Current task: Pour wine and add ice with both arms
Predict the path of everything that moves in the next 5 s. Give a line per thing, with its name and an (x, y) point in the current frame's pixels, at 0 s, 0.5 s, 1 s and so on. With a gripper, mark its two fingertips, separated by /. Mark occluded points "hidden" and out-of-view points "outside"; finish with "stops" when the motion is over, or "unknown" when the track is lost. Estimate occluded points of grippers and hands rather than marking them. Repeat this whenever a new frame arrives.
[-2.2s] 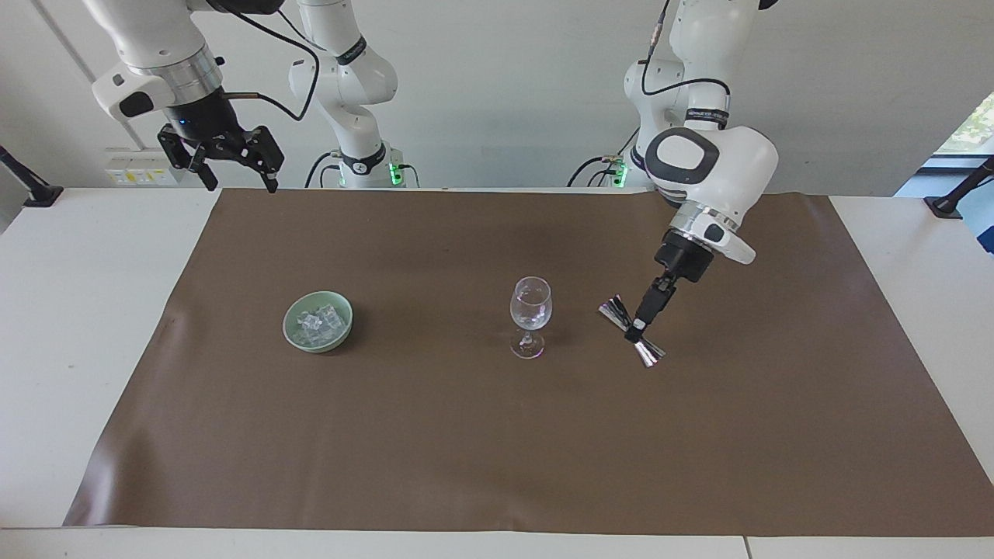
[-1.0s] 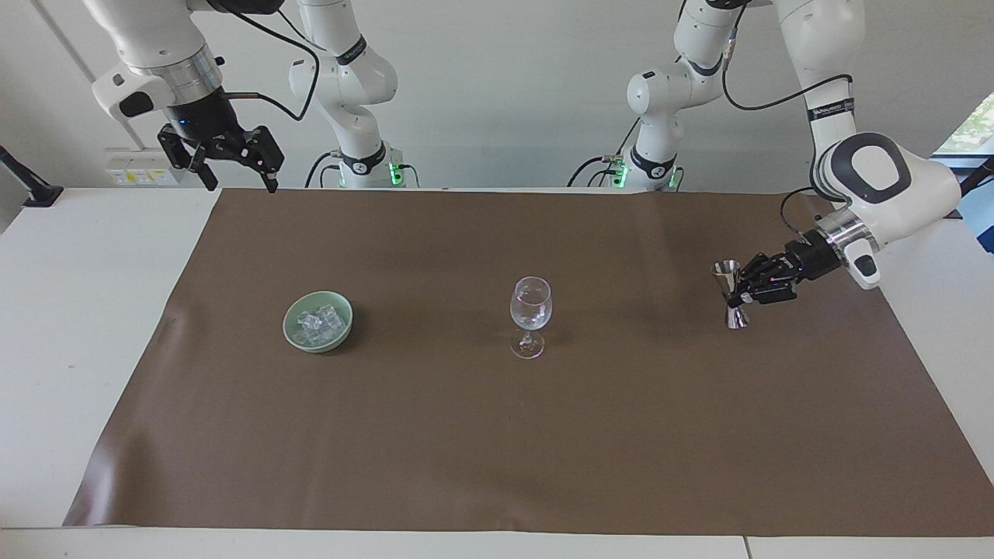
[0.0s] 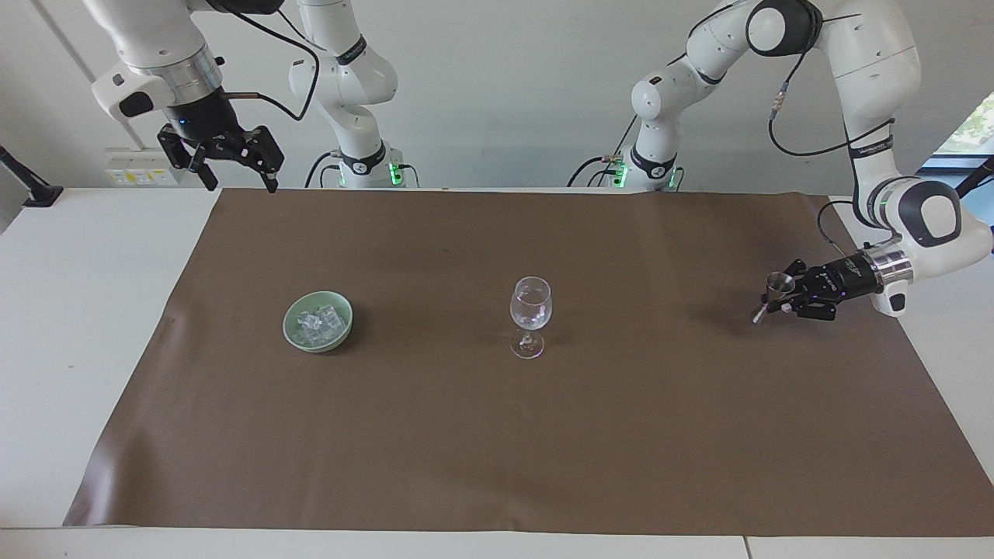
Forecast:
metal jigger: (772, 297) (764, 307) (758, 313) stops
robot's left gripper: (769, 310)/(765, 302) (761, 319)/(756, 311) (757, 323)/(752, 315) (749, 328)/(744, 320) (757, 330)/(750, 318) (784, 342)/(760, 307) (802, 330)/(777, 295) (838, 303)/(816, 272) (814, 290)/(811, 262) (792, 262)/(807, 241) (793, 229)/(835, 226)
robot's right gripper: (215, 187)/(272, 189) (215, 187)/(272, 189) (215, 187)/(272, 189) (215, 187)/(272, 189) (215, 187)/(272, 189) (235, 227)/(288, 229) (270, 285)/(320, 281) (294, 317)/(340, 307) (293, 319)/(338, 309) (295, 319)/(329, 311) (300, 323)/(327, 317)

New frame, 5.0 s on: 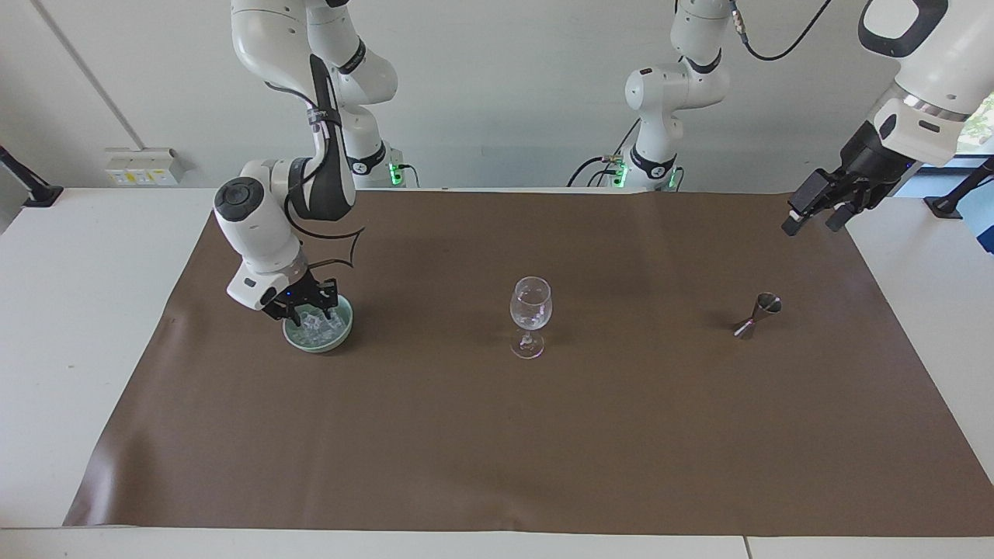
clear ice cube: (312, 321) (312, 321) (312, 323) (304, 314) (347, 300) (378, 282) (426, 255) (481, 241) (511, 248) (529, 267) (534, 280)
robot's left gripper: (790, 232)/(831, 227) (784, 203)/(836, 204) (776, 192)/(830, 195) (783, 187)/(837, 192) (773, 185)/(826, 185) stops
robot's right gripper: (299, 323)/(328, 316) (304, 323)/(323, 319) (306, 324)/(318, 321) (301, 315)/(313, 313) (341, 297)/(353, 297) (374, 284)/(387, 285) (422, 252)/(435, 253) (488, 235)/(502, 235) (513, 249)/(526, 249) (528, 267)/(540, 267) (532, 280)/(545, 281)

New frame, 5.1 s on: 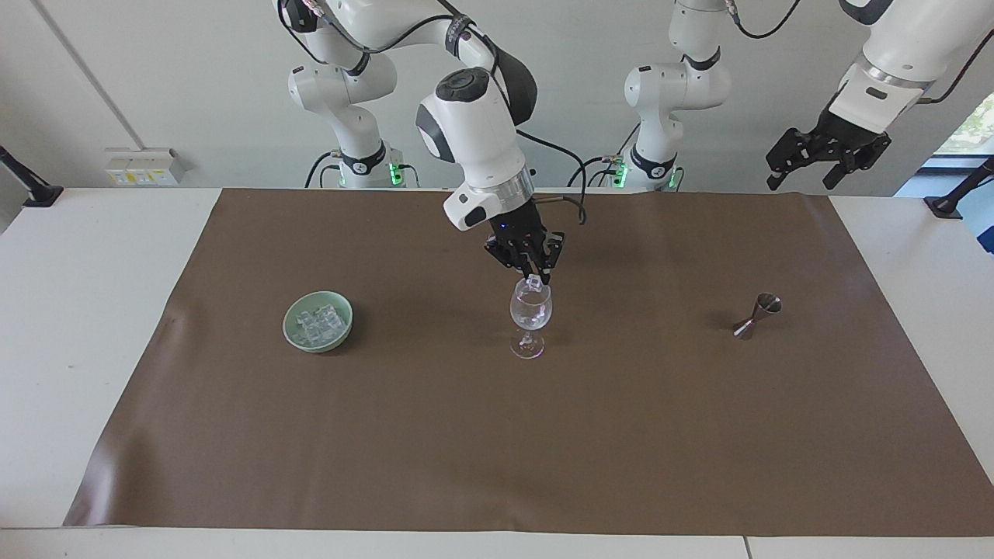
clear ice cube: (534, 283) (534, 290) (534, 293) (531, 314) stops
robot's right gripper: (532, 282)/(545, 282) (533, 290)/(546, 290) (533, 292)/(545, 292) (522, 290)/(555, 291) (513, 284)/(560, 285) (439, 274)/(490, 279) (350, 238)/(402, 247) (298, 212)/(346, 225) (236, 194)/(288, 206) (190, 179)/(243, 184) (190, 176)/(243, 180)

